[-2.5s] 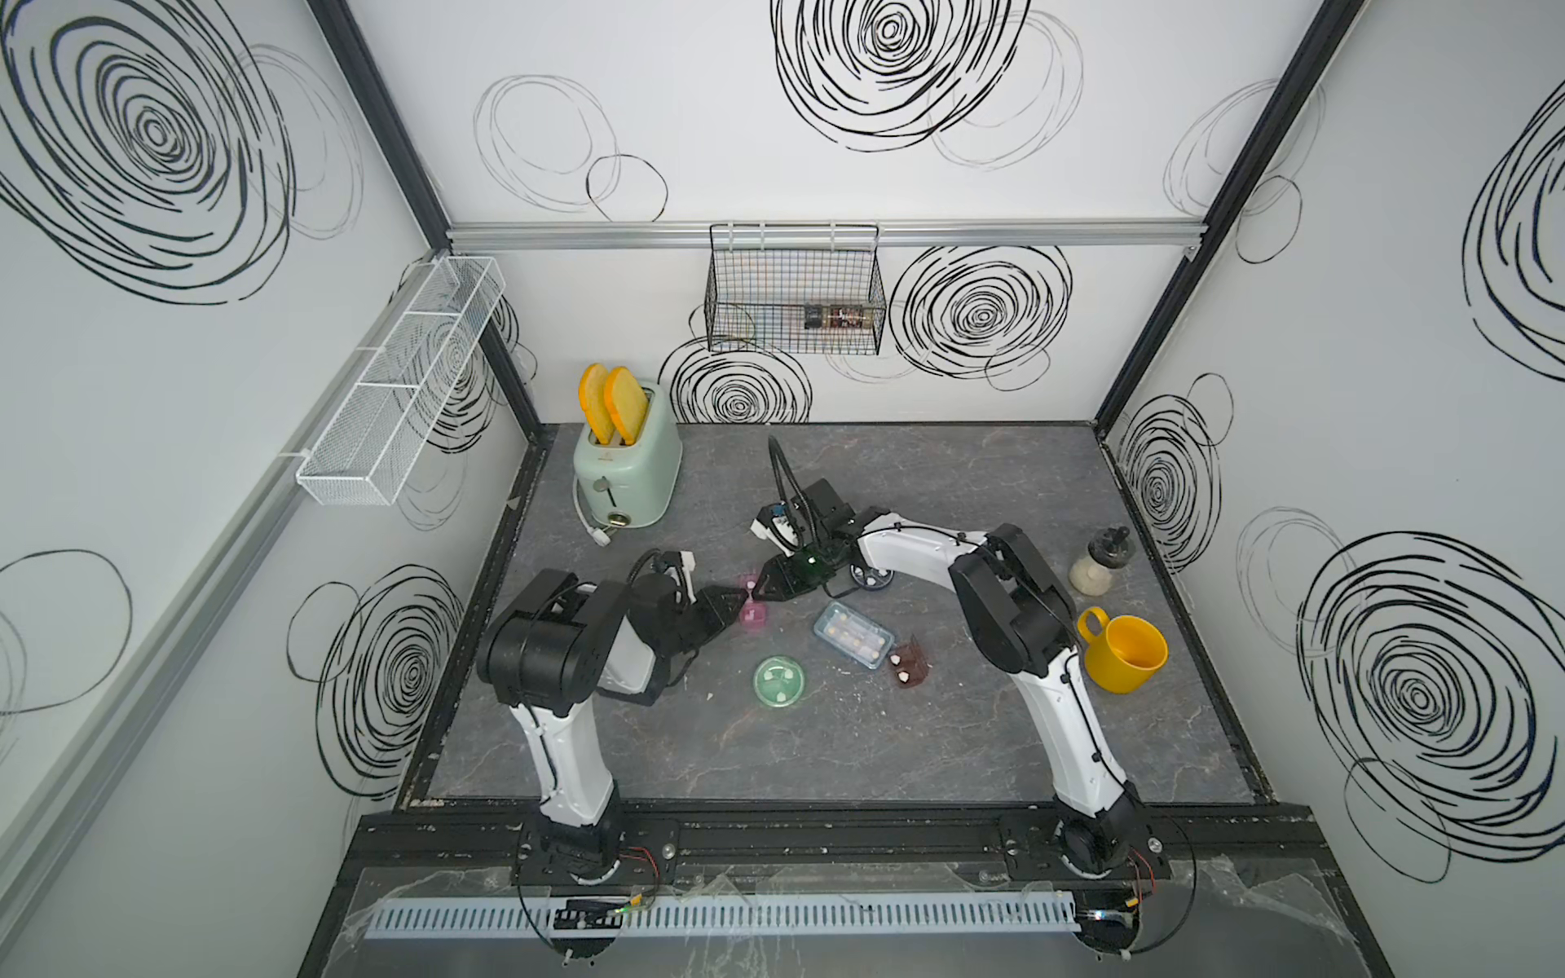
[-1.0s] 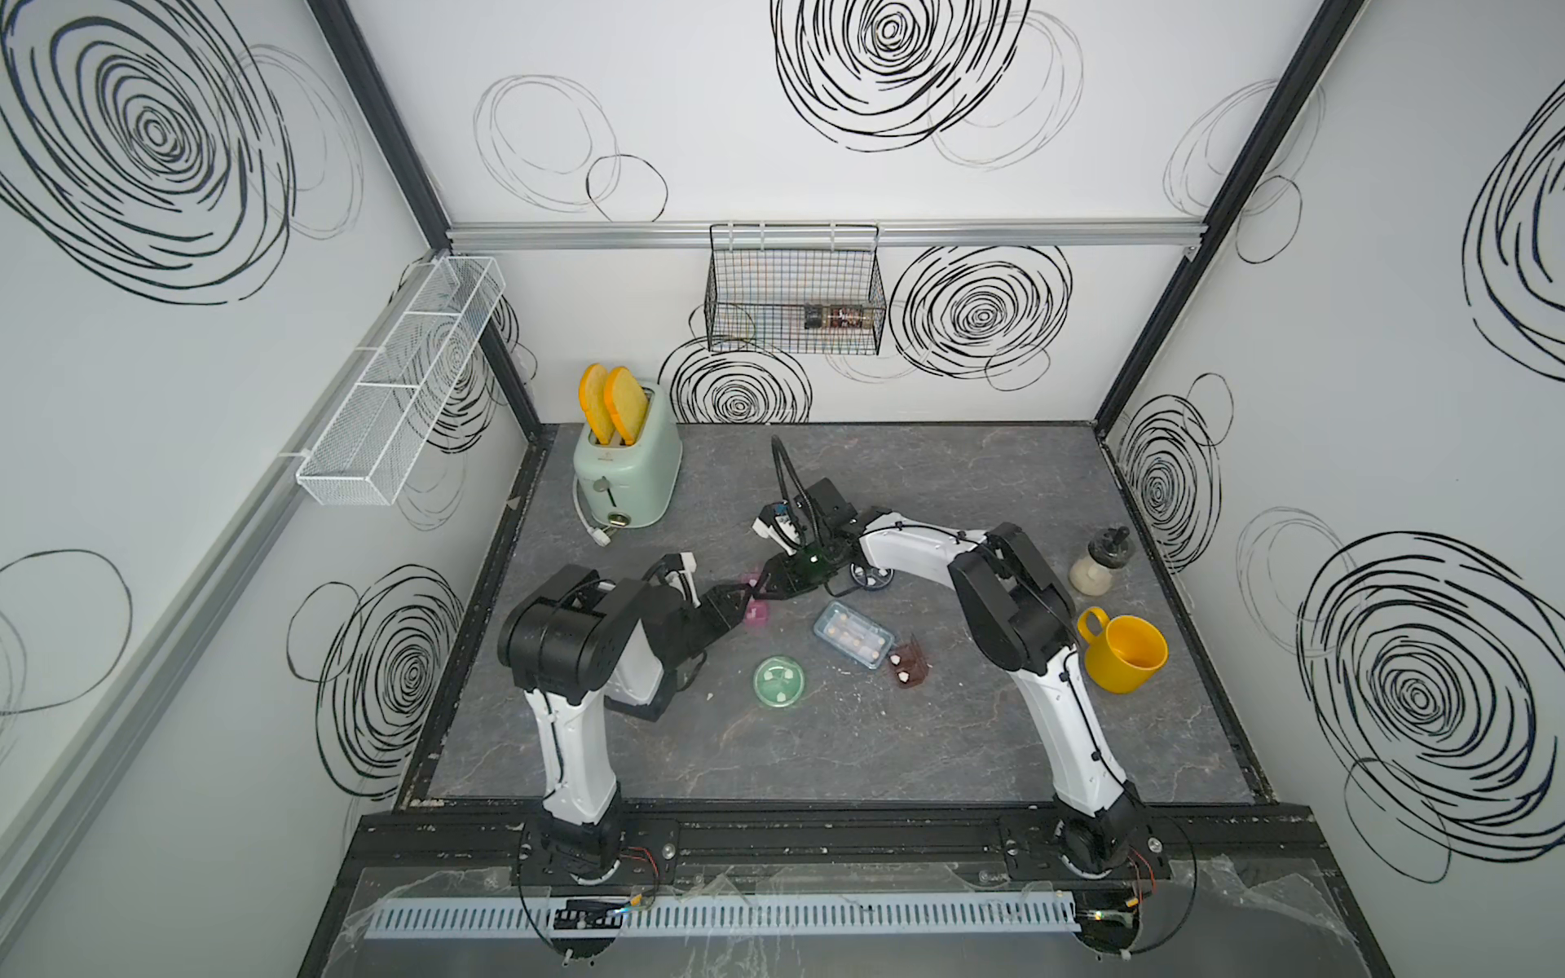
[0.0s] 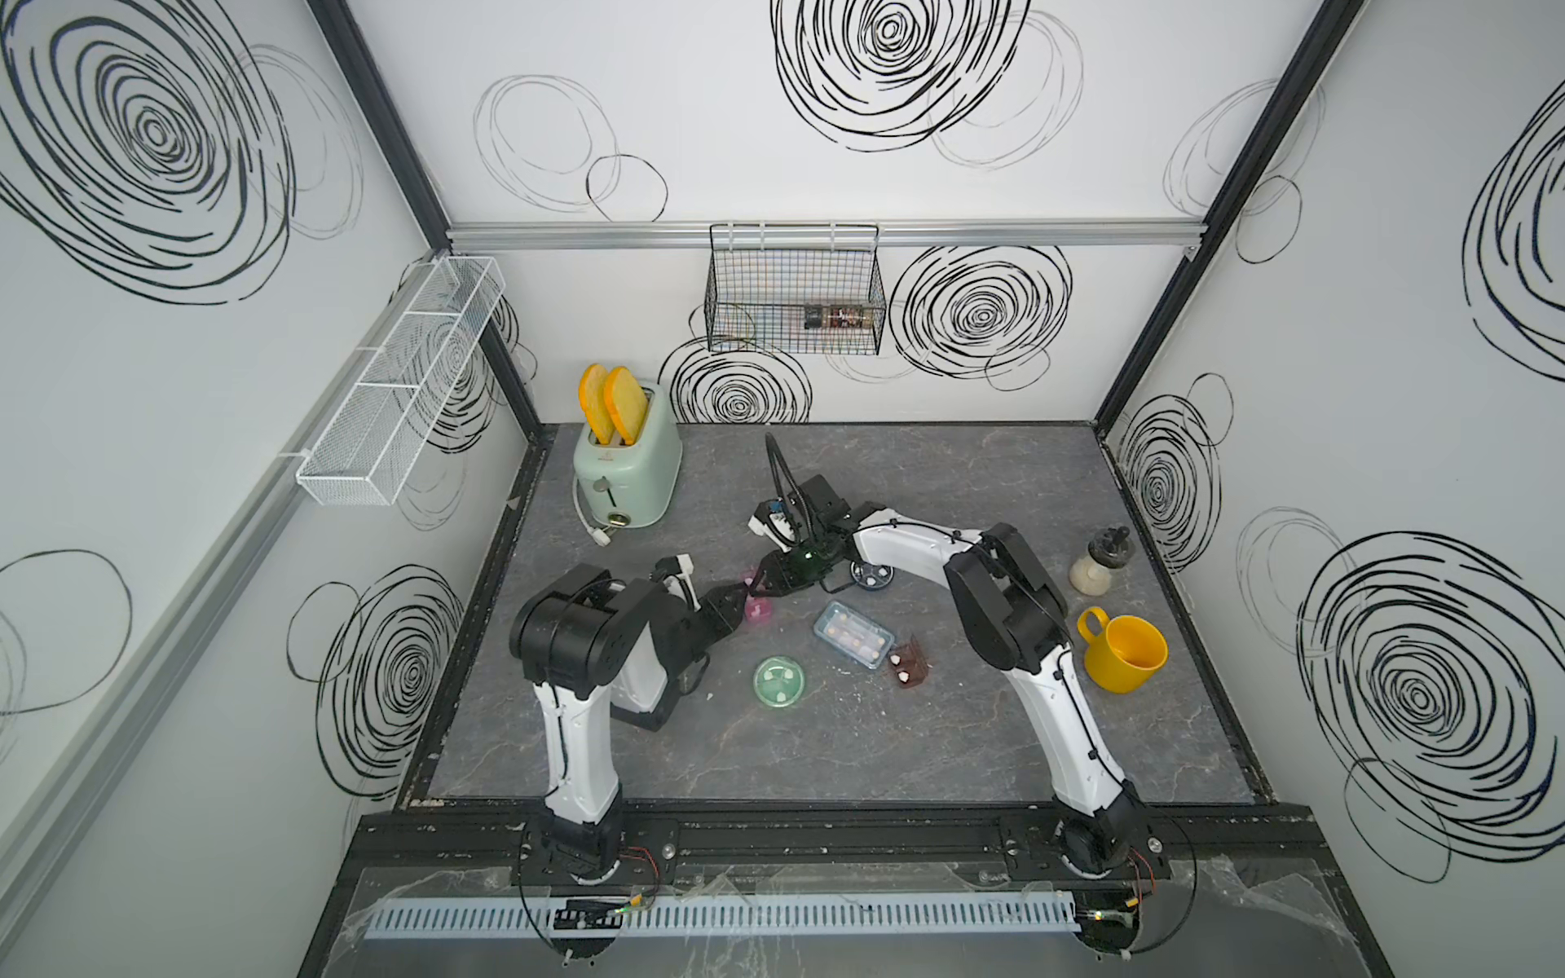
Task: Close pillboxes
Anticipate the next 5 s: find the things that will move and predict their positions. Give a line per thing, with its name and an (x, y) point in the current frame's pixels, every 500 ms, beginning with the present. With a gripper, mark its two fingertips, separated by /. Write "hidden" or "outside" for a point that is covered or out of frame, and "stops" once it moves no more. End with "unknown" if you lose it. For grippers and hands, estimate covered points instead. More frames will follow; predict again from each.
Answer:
robot's right gripper: (752, 594)/(765, 590) (747, 591)/(762, 586) (752, 593)/(771, 585) (770, 571)/(786, 565) (756, 578)/(772, 571) (757, 594)/(772, 587) stops

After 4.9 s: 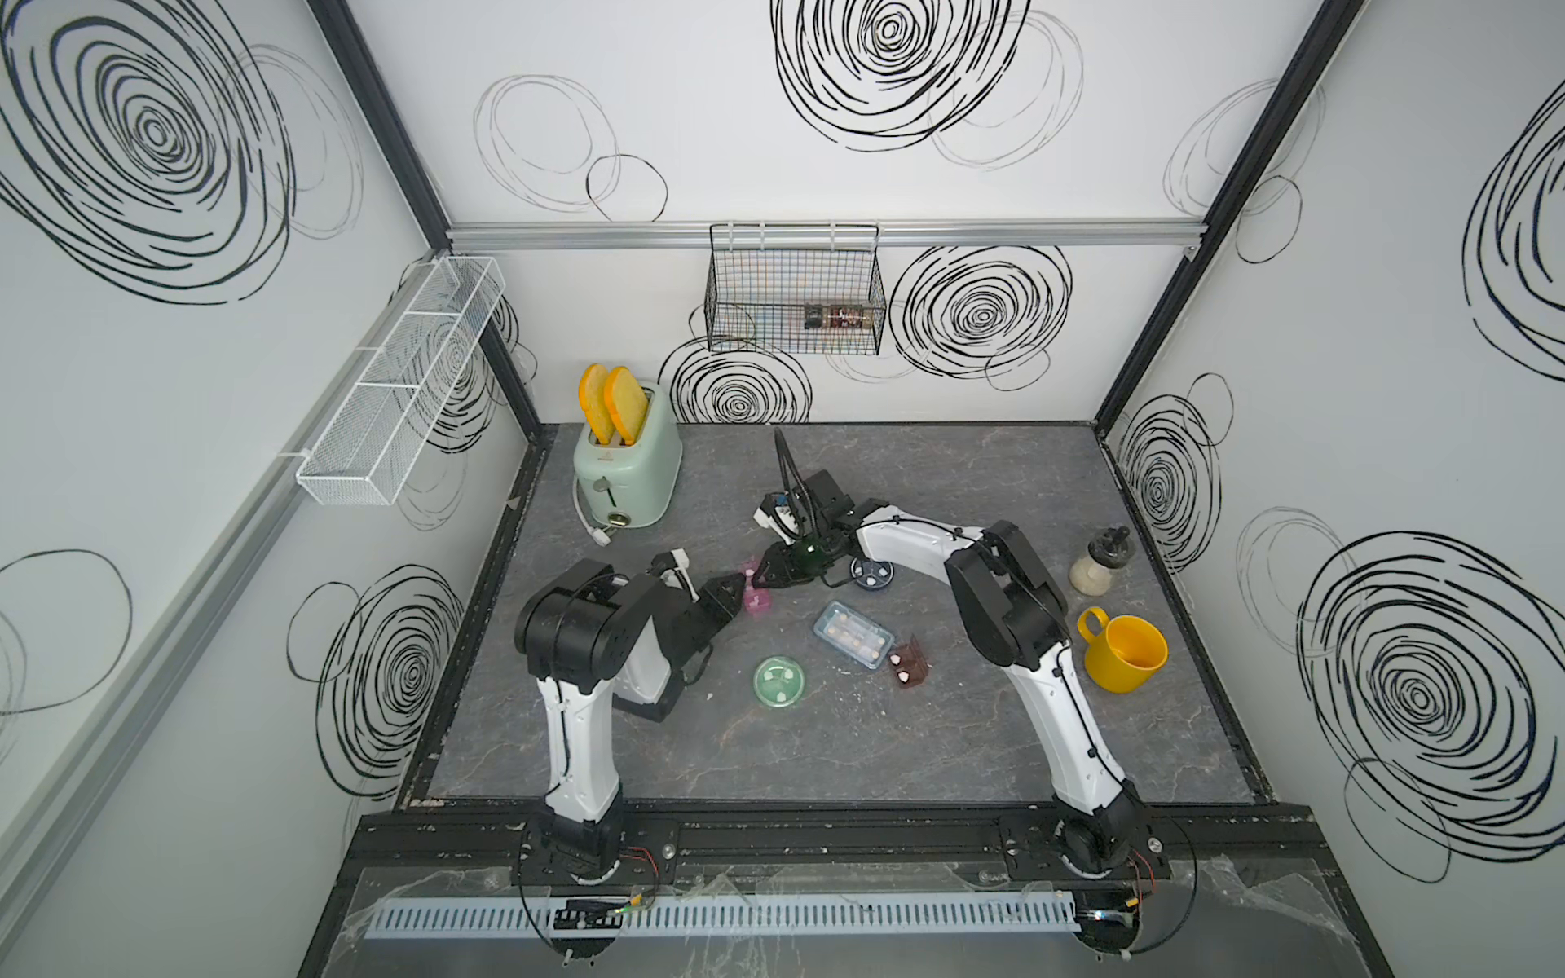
pink rectangular pillbox: (756, 589) (756, 589) (785, 594) (781, 606) stops
robot's left gripper: (740, 587)/(746, 582) (742, 587)/(748, 582) (783, 615)/(790, 609) (751, 630)/(762, 619) (734, 612)/(746, 603) (739, 617)/(751, 608) (752, 612)/(764, 603) stops
robot's right gripper: (754, 585)/(764, 583) (756, 585)/(765, 583) (779, 592)/(790, 590) (774, 601)/(786, 599) (783, 601)/(799, 597) (785, 602)/(801, 596) (778, 611)/(797, 602) stops

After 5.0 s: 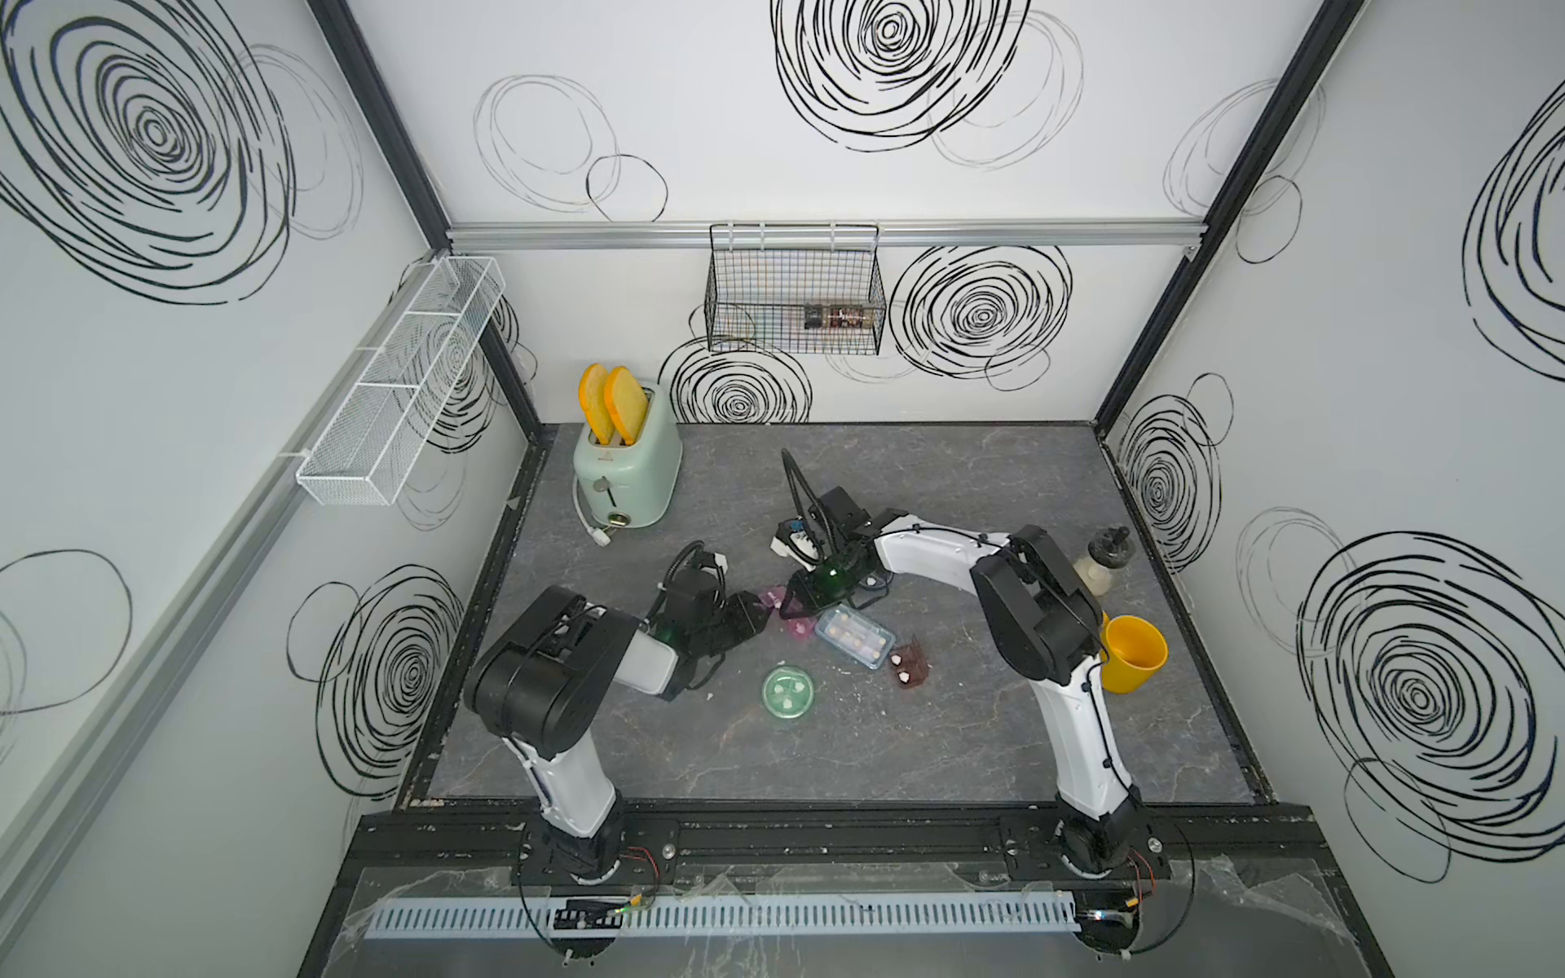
pink rectangular pillbox: (790, 611) (795, 606) (799, 591) stops
robot's left gripper: (762, 611)/(773, 605) (747, 601)/(759, 594) (735, 573)/(768, 560) (757, 562)/(777, 550) (770, 578)/(790, 560) (781, 575)/(792, 561) (781, 574)/(789, 562) (781, 573)/(786, 564) (782, 571)/(786, 565) (779, 573)/(786, 560) (760, 583)/(770, 564)
robot's right gripper: (784, 614)/(793, 610) (788, 608)/(797, 606) (786, 604)/(793, 603) (795, 580)/(801, 582) (793, 582)/(799, 584) (793, 578)/(798, 580) (792, 577)/(797, 579) (792, 577)/(797, 579) (792, 576)/(796, 579) (791, 577)/(795, 580) (782, 585)/(787, 587)

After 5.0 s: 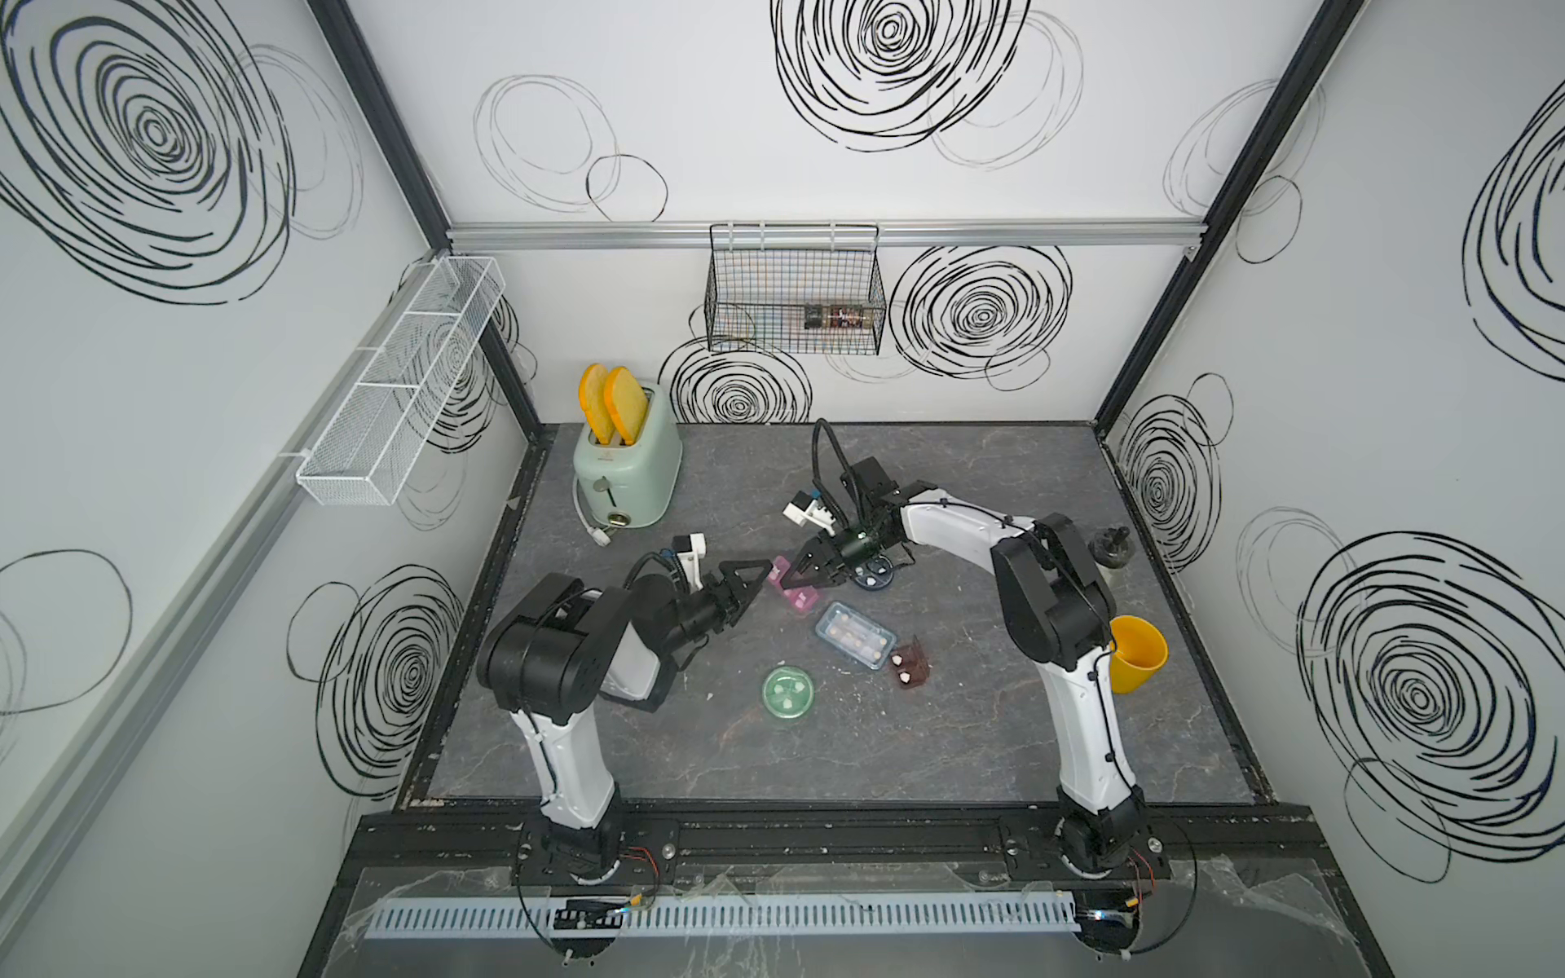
robot's left gripper: (760, 583)/(770, 564) (739, 583)/(759, 567) (729, 602)/(754, 586) (733, 600)/(760, 586) (745, 577)/(771, 567) (757, 581)/(779, 573) stops
robot's right gripper: (782, 585)/(787, 587) (782, 604)/(788, 606) (781, 608)/(788, 609) (783, 592)/(798, 592) (803, 575)/(821, 570) (785, 590)/(799, 584) (789, 595)/(799, 590) stops

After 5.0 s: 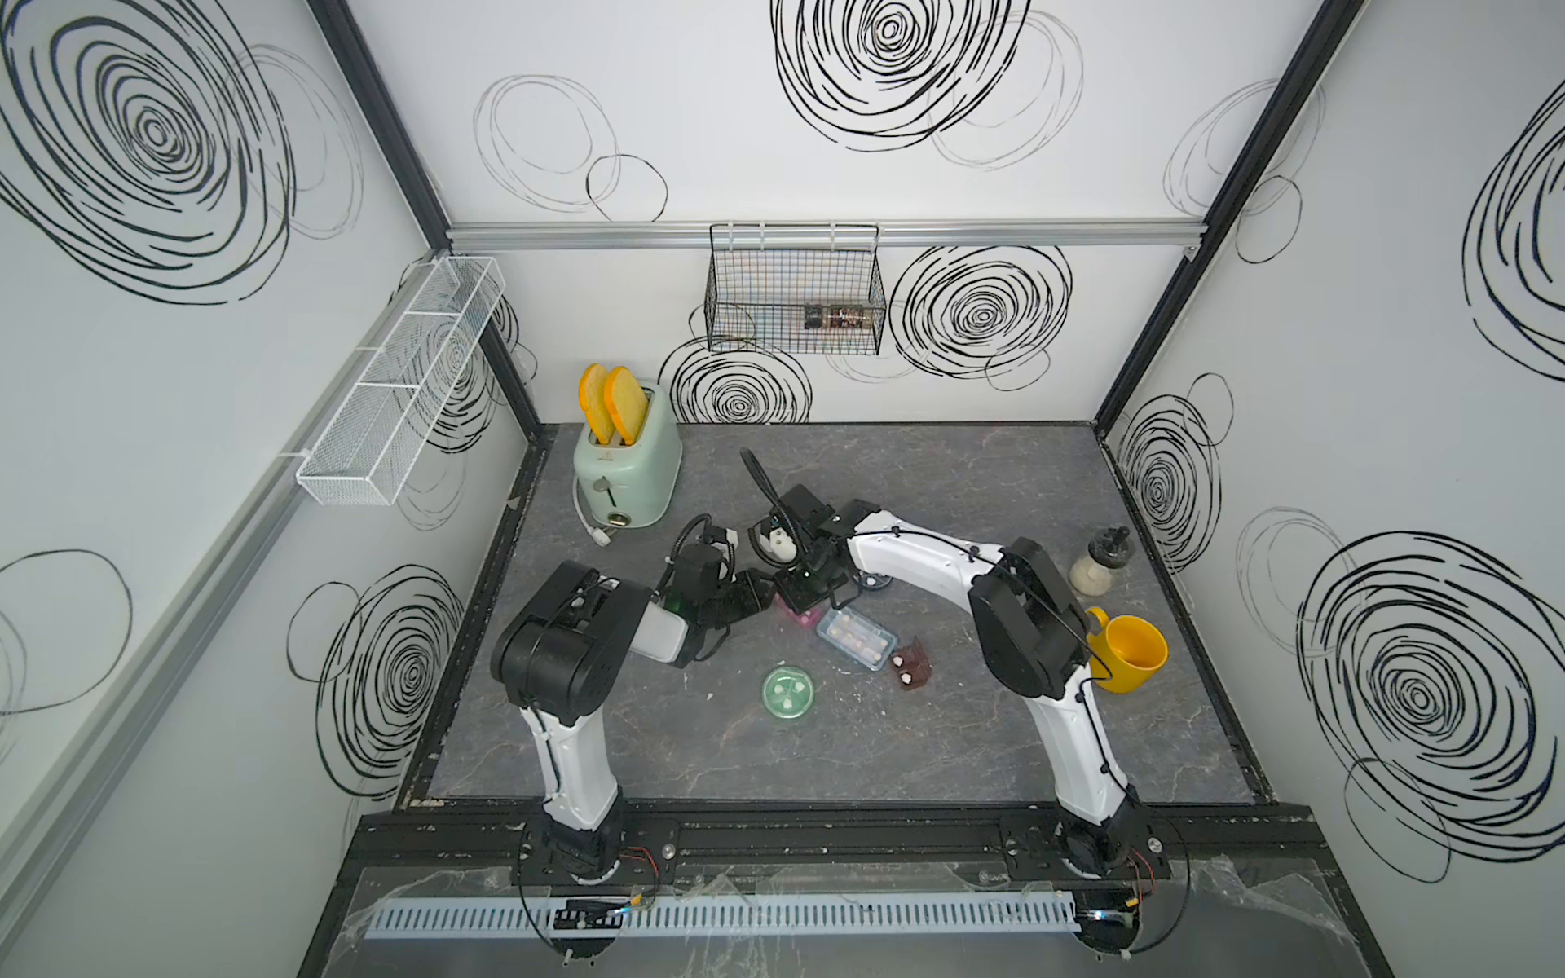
robot's left gripper: (768, 587)/(779, 582) (768, 588)/(778, 583) (756, 594)/(768, 588) (801, 584)/(823, 580) (854, 686)/(870, 687) (869, 689)/(882, 689) (872, 660)/(884, 658) (871, 659)/(883, 657) (872, 661)/(884, 659) (866, 681)/(878, 680) (876, 695)/(888, 695)
robot's right gripper: (788, 605)/(794, 602) (779, 609)/(784, 606) (791, 583)/(799, 580) (902, 571)/(918, 570) (923, 635)/(933, 635) (922, 630)/(925, 630) (920, 640)/(923, 640) (915, 648)/(918, 648) (907, 654)/(910, 654) (915, 648)/(920, 648) (917, 661)/(921, 660)

